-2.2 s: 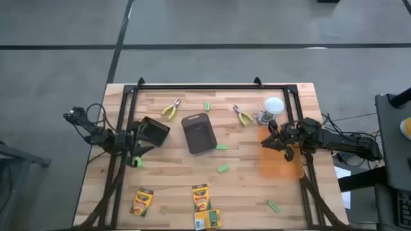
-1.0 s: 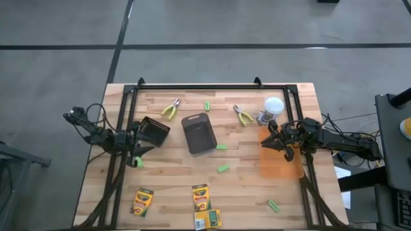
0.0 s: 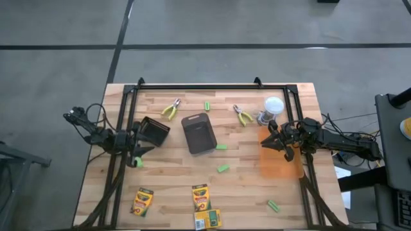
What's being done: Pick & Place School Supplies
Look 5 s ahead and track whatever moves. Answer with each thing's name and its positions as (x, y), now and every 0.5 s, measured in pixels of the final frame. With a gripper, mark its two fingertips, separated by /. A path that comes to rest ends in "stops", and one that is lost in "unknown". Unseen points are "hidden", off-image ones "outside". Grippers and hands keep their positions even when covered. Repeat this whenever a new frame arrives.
robot's left gripper: (158, 144)/(157, 150) (158, 144)/(156, 149) (158, 140)/(157, 146) (155, 134)/(154, 141) (166, 138)/(167, 144) (174, 145)/(175, 151) (177, 158)/(177, 164) (177, 172)/(178, 177) (184, 182)/(185, 187) (181, 179)/(183, 185) (184, 178)/(185, 183)
robot's right gripper: (262, 146)/(261, 144) (262, 146)/(261, 144) (262, 147)/(261, 145) (266, 144)/(264, 142) (250, 156)/(248, 154) (243, 169)/(241, 167) (231, 180)/(229, 178) (224, 185)/(222, 182) (211, 193)/(210, 191) (207, 194)/(206, 192) (207, 194)/(207, 191)

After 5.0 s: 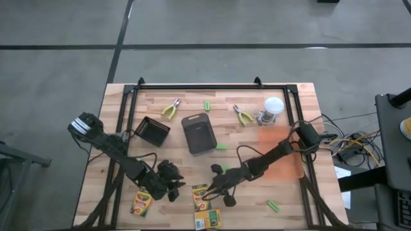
robot's left gripper: (184, 178)/(185, 183) (184, 182)/(187, 184) (184, 186)/(188, 187) (186, 185)/(190, 186) (191, 195)/(195, 196) stops

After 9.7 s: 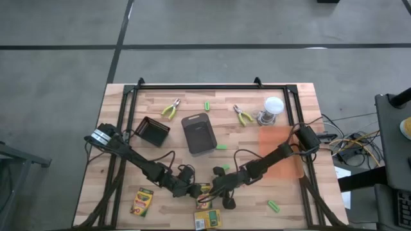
yellow crayon box: (204, 197) (204, 197) (204, 197) (203, 194) (201, 189) (200, 184) (198, 168) (197, 143) (196, 129) stops
robot's left gripper: (199, 192)/(202, 193) (198, 191)/(201, 193) (200, 192)/(201, 193) (200, 192)/(201, 192) (200, 190)/(201, 190) (197, 184)/(198, 185) (196, 170)/(196, 171) (190, 141)/(191, 142) (192, 120)/(193, 121) (194, 123)/(195, 125) (194, 126)/(196, 128)
robot's right gripper: (212, 196)/(211, 193) (212, 196)/(211, 193) (212, 196)/(211, 193) (212, 197)/(211, 195) (212, 195)/(211, 192) (215, 193)/(215, 190) (222, 195)/(221, 192) (225, 191)/(224, 188) stops

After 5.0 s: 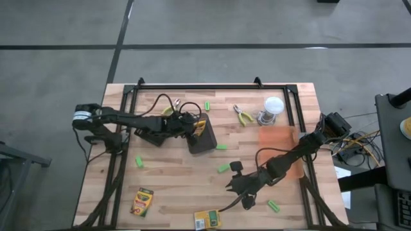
yellow crayon box: (142, 202) (142, 202) (142, 202) (142, 202) (142, 202) (142, 202) (142, 202) (144, 202) (147, 204) (155, 202) (156, 202)
robot's left gripper: (194, 126)/(196, 128) (193, 125)/(196, 128) (201, 114)/(203, 117) (203, 119)/(205, 124) (186, 157)/(187, 163) (163, 173)/(163, 179) (133, 192)/(133, 197) (142, 200)/(141, 205) (149, 200)/(148, 204) (160, 195)/(159, 200) (158, 199)/(157, 204)
robot's right gripper: (227, 191)/(226, 188) (227, 191)/(226, 188) (227, 191)/(226, 188) (229, 190)/(228, 187) (226, 206)/(224, 203) (212, 199)/(211, 196) (212, 199)/(211, 197) (211, 196)/(210, 193) stops

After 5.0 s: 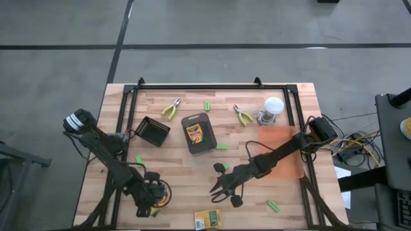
yellow crayon box: (156, 202) (156, 202) (162, 201) (169, 198) (174, 192) (178, 188) (178, 188) (186, 188) (195, 184) (199, 180) (199, 183)
robot's left gripper: (158, 199)/(157, 204) (158, 198)/(157, 203) (167, 194)/(167, 199) (173, 192)/(172, 197) (182, 181)/(182, 186) (182, 185)/(182, 190) (181, 184)/(180, 189) (190, 189)/(188, 194) (200, 181)/(199, 185) (200, 182)/(199, 187) (208, 180)/(208, 185)

